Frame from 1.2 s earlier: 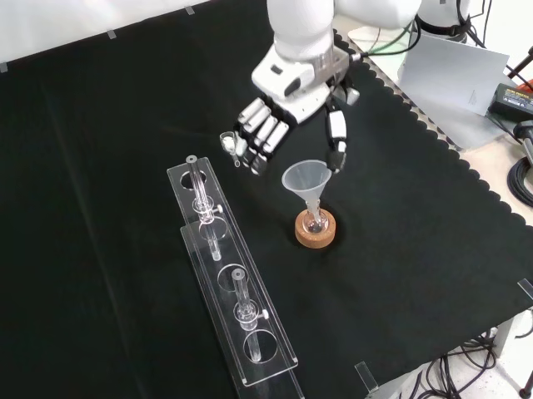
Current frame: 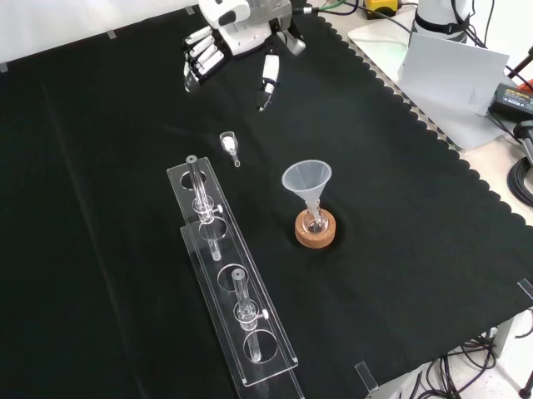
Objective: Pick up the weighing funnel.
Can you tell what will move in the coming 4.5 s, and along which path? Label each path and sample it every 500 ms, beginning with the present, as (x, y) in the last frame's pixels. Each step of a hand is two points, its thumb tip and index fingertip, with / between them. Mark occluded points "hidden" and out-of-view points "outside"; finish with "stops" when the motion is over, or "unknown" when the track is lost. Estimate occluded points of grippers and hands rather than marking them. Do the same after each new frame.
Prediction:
glass weighing funnel with white powder: (230, 146) (230, 146) (230, 146) (230, 146) (230, 146) (230, 146) (229, 146) (227, 146) (224, 143) (220, 140)
white five-fingered robot hand: (261, 109)/(191, 90) (264, 124)/(197, 110) (267, 140)/(204, 131) (268, 151)/(209, 146) (259, 148)/(209, 141) (251, 145)/(209, 138) (244, 146)/(209, 141) (238, 147)/(213, 140) (235, 143)/(211, 136) (232, 140)/(209, 132)

